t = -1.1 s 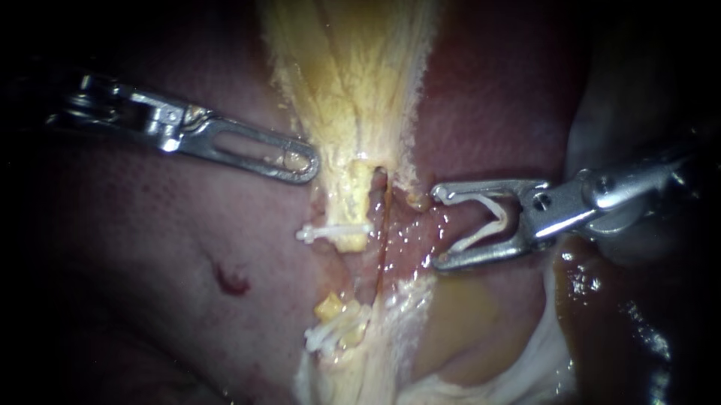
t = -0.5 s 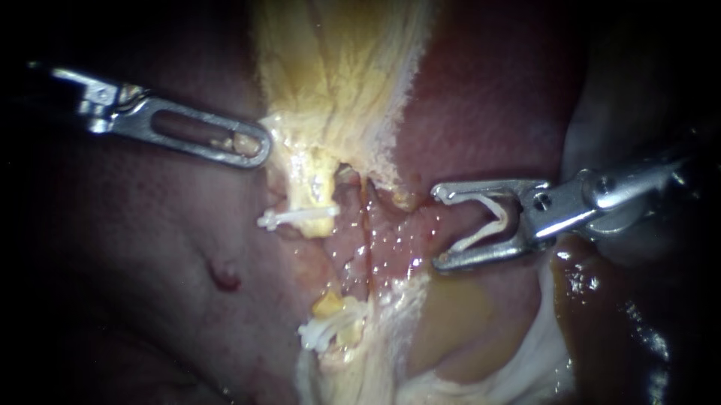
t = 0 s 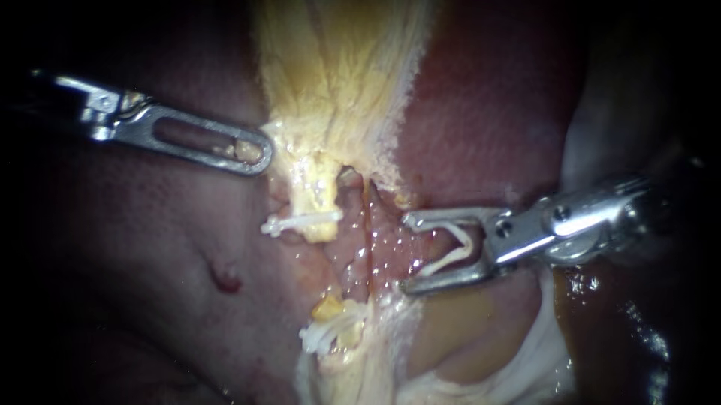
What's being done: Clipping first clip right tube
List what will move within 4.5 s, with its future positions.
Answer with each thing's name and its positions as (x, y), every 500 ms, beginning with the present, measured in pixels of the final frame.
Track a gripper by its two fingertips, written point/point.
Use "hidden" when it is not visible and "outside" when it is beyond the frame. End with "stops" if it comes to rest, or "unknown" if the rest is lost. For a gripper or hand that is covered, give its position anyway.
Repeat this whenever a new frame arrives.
white open surgical clip: (440, 249) (402, 262) (376, 278) (373, 286) (377, 291) (380, 304) (383, 316) (385, 326) stops
right gripper: (404, 219)/(403, 288) (374, 236)/(367, 298) (340, 258)/(346, 314) (337, 269)/(339, 324) (340, 275)/(344, 330) (341, 289)/(349, 344) (342, 304)/(354, 358) (342, 317)/(358, 368) (340, 319)/(356, 366) (339, 321)/(354, 363)

